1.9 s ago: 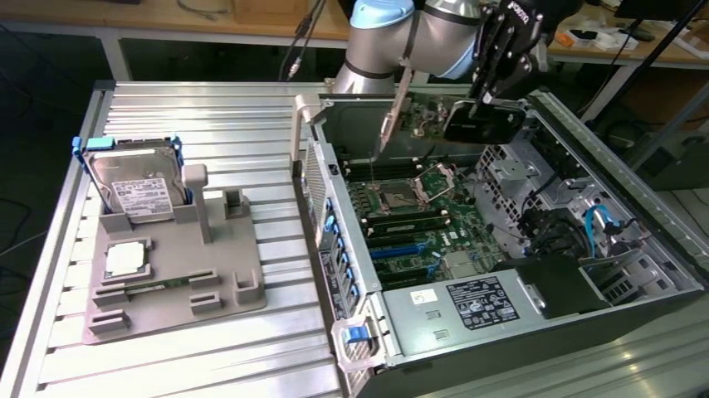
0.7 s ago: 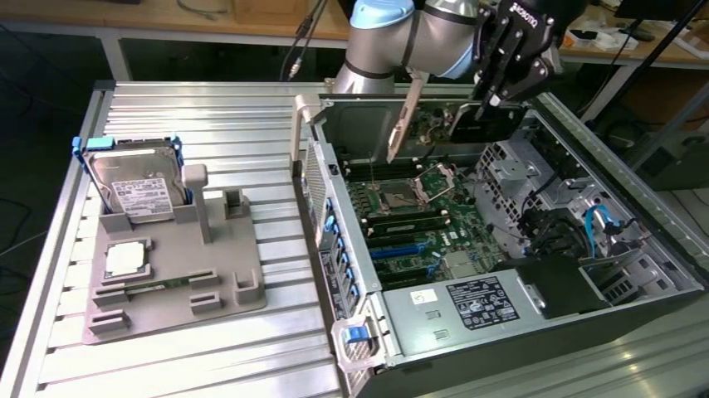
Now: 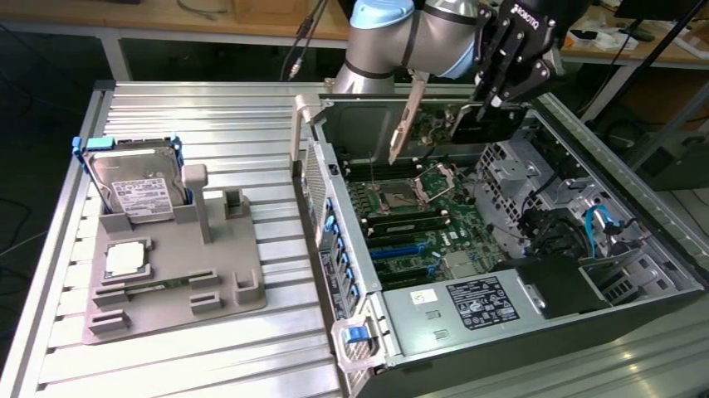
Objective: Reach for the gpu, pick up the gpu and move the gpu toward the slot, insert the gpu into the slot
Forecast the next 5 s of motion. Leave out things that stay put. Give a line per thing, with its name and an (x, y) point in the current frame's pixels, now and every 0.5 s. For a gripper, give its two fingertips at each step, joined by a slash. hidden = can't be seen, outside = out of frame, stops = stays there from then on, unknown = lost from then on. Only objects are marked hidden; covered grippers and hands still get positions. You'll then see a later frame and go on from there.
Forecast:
graphics card: (461, 123) (460, 125) (458, 130) (456, 136) (454, 142) (451, 149) (448, 154) (446, 159) (443, 165) (441, 170) (440, 175)
gripper: (477, 106)/(483, 115) (476, 108)/(483, 117) (474, 113)/(481, 122) (471, 119)/(478, 128) (468, 125)/(475, 135) (465, 131)/(472, 140) (463, 137)/(469, 146) (460, 142)/(466, 151) (457, 148)/(463, 157) (455, 153)/(460, 162) (455, 161)/(460, 170)

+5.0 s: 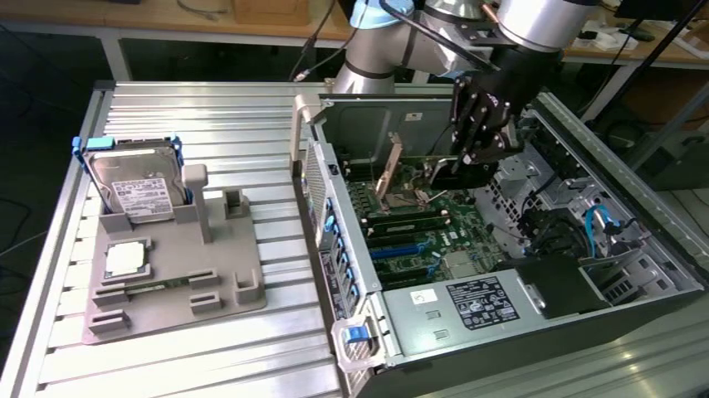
graphics card: (440, 175) (439, 182) (439, 189) (437, 191) (436, 193) (434, 195) (433, 197) stops
gripper: (455, 161)/(460, 170) (455, 171)/(460, 180) (454, 173)/(459, 183) (451, 176)/(457, 185) (449, 178)/(454, 187) (448, 180)/(453, 190) stops

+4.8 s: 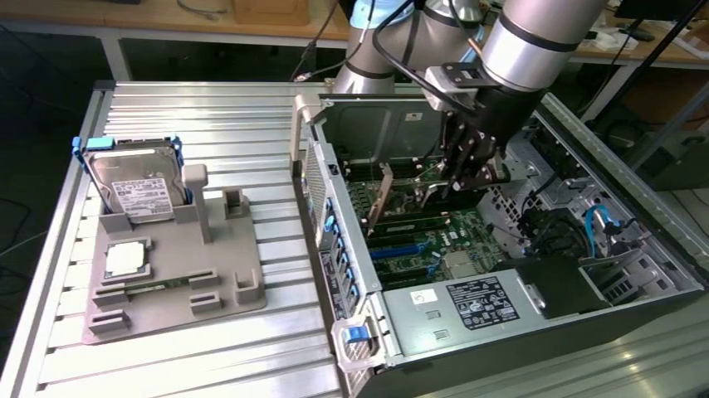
graphics card: (429, 197) (428, 198) (427, 200) (427, 202) (427, 205) (426, 205) (426, 207) (428, 210) (426, 211) stops
gripper: (444, 183)/(449, 192) (444, 184)/(449, 193) (443, 186)/(448, 195) (442, 188)/(447, 198) (441, 189)/(446, 199) (441, 191)/(446, 200) (442, 193)/(447, 202) (443, 195)/(448, 205) (443, 197)/(448, 207) (440, 198)/(445, 208) (438, 199)/(443, 209)

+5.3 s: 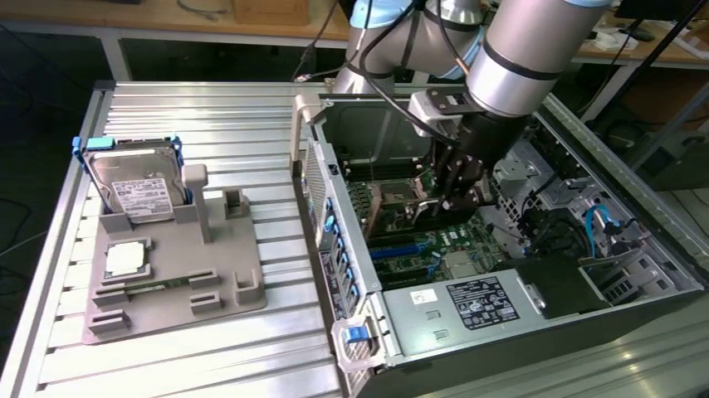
graphics card: (421, 213) (419, 214) (417, 216) (414, 216) (414, 216) (413, 217) (412, 219) (410, 221) (408, 223) stops
gripper: (435, 200)/(440, 210) (432, 201)/(437, 211) (429, 202)/(434, 212) (427, 202)/(432, 212) (427, 203)/(432, 213) (427, 204)/(431, 214) (426, 205)/(430, 215) (424, 208)/(428, 218) (422, 210)/(427, 220) stops

